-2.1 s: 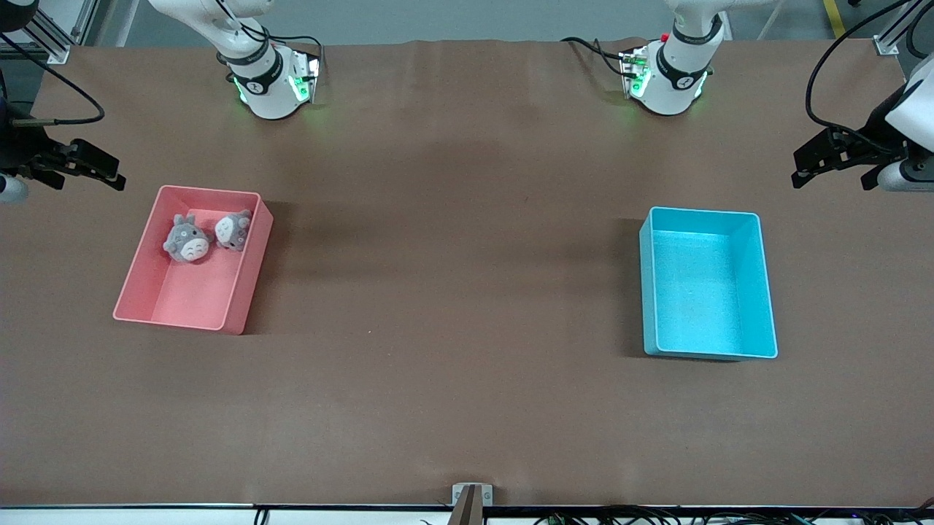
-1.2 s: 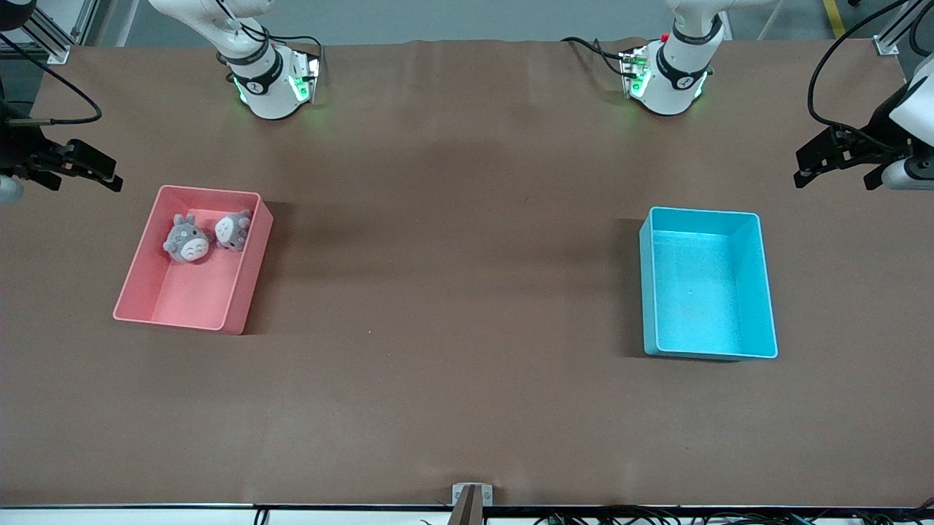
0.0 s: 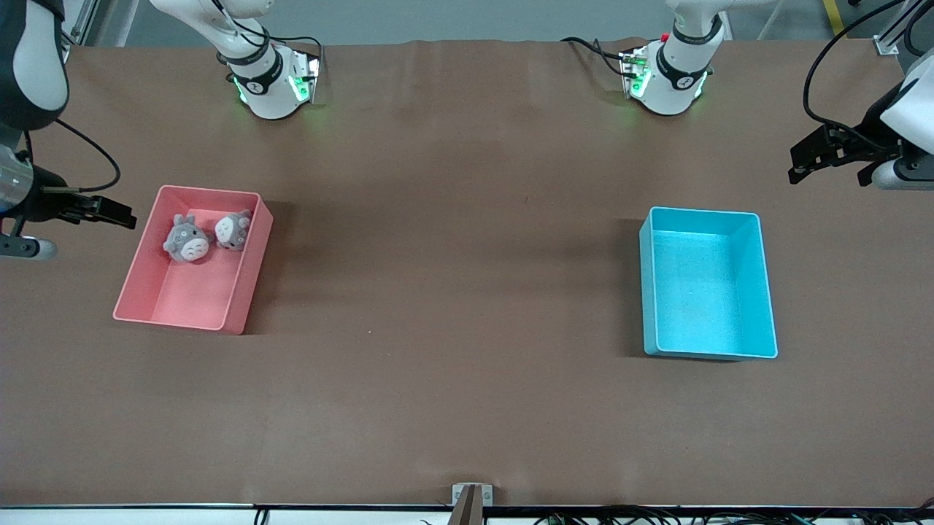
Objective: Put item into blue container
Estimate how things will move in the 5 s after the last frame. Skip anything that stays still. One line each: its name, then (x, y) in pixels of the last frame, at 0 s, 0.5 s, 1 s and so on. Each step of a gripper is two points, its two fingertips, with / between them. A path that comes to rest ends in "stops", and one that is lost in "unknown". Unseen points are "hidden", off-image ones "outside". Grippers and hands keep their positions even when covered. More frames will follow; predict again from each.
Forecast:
larger grey plush toy: (185, 241) (185, 241) (185, 241) (185, 241) (185, 241) (185, 240) (174, 238) (167, 232) (259, 235) (373, 253) (402, 263)
robot's right gripper: (82, 219)/(132, 223) (122, 228)/(164, 234) (137, 232)/(175, 239) (160, 236)/(195, 243) (162, 236)/(197, 243) (176, 238)/(193, 241) (178, 237)/(184, 238) (151, 227)/(158, 230) (249, 234)/(255, 238) (384, 251)/(388, 257) (439, 275)/(442, 280)

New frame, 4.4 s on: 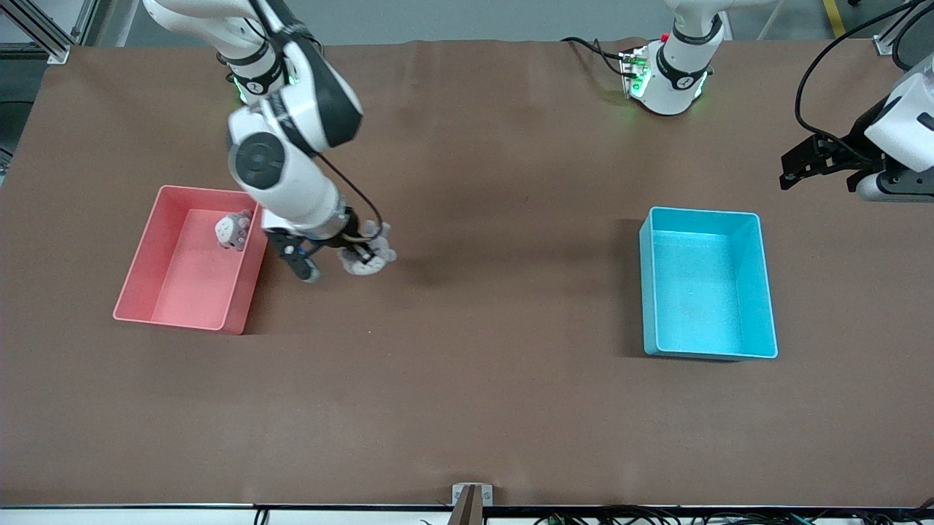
larger grey plush toy: (368, 251) (397, 261) (426, 272) (456, 283) (457, 283) (457, 283) (457, 283) (457, 283) (456, 284) (455, 286) (484, 297)
robot's left gripper: (784, 185)/(846, 186) (784, 185)/(847, 187) (783, 186)/(845, 187) (757, 194)/(816, 192) (629, 238)/(676, 221) (513, 271)/(544, 243) (461, 287)/(477, 253) (455, 296)/(460, 261) (454, 298)/(459, 263) (456, 292)/(458, 276) (477, 298)/(481, 290)
robot's right gripper: (366, 248)/(370, 253) (433, 271)/(436, 276) (453, 276)/(456, 281) (444, 273)/(458, 299) (362, 264)/(390, 297) (244, 254)/(282, 276) (170, 236)/(209, 246) (178, 236)/(214, 239) (198, 229)/(233, 232) (210, 225)/(243, 229) (216, 227)/(242, 231)

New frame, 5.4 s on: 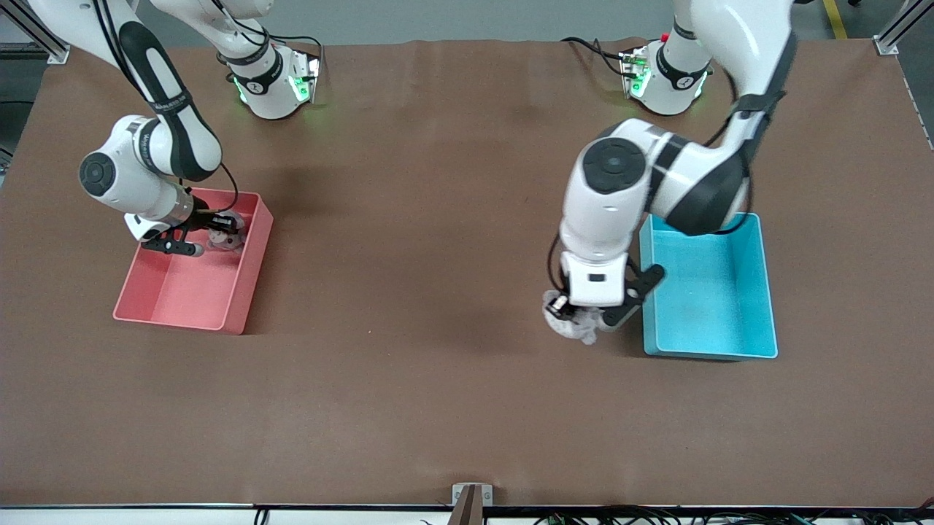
larger grey plush toy: (574, 316) (682, 309) (731, 295) (713, 303) (725, 316) stops
smaller grey plush toy: (225, 232) (187, 230) (276, 233) (394, 263) (439, 276) (440, 282) stops
robot's left gripper: (565, 316)/(573, 309) (672, 306)/(683, 301) (729, 298)/(738, 296) (716, 302)/(746, 292) (686, 303)/(728, 289) (632, 301)/(668, 279) (565, 304)/(593, 274) (500, 303)/(518, 269) (449, 298)/(459, 263) (436, 297)/(444, 265) (434, 296)/(442, 266)
robot's right gripper: (223, 229)/(234, 231) (186, 227)/(197, 229) (276, 227)/(286, 233) (394, 256)/(401, 264) (439, 269)/(445, 277) (434, 269)/(449, 287) (402, 273)/(430, 300) (296, 275)/(339, 290) (169, 266)/(217, 269) (118, 246)/(167, 247) (83, 243)/(136, 244)

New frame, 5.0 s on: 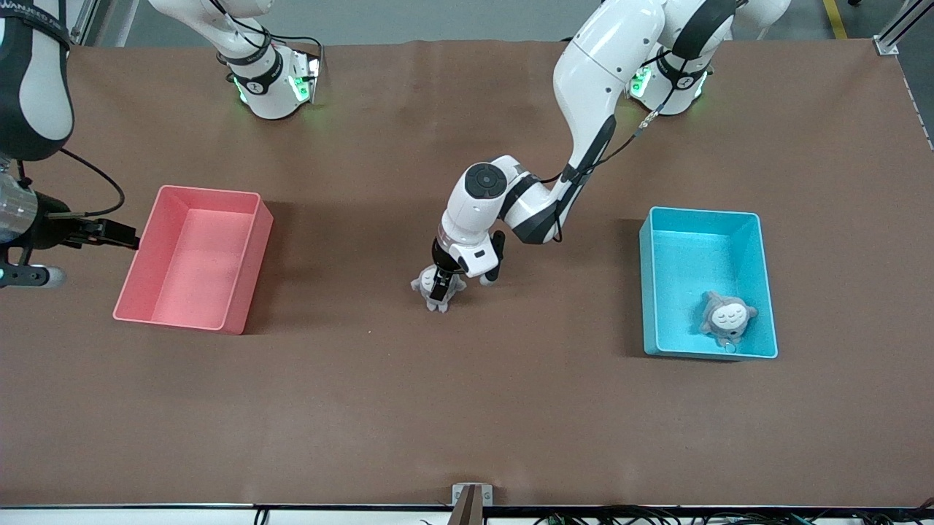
smaller grey plush toy: (438, 286) (439, 297) (487, 320) (631, 324) (654, 321) (672, 319) (680, 321) stops
robot's left gripper: (434, 296)/(442, 266) (435, 294)/(439, 282) (485, 317)/(491, 309) (630, 319)/(639, 313) (718, 302)/(728, 298) (727, 309)/(765, 290) (767, 283)/(816, 263) (805, 246)/(865, 234) (815, 186)/(882, 181) (786, 155)/(852, 153) (783, 151)/(849, 148)
robot's right gripper: (84, 243)/(136, 244) (63, 244)/(118, 245) (71, 229)/(125, 230) (56, 205)/(113, 205) (40, 182)/(99, 183) (31, 171)/(91, 171) (35, 175)/(95, 174) (33, 177)/(93, 173) (36, 174)/(96, 171) (32, 158)/(92, 154) (27, 156)/(88, 153)

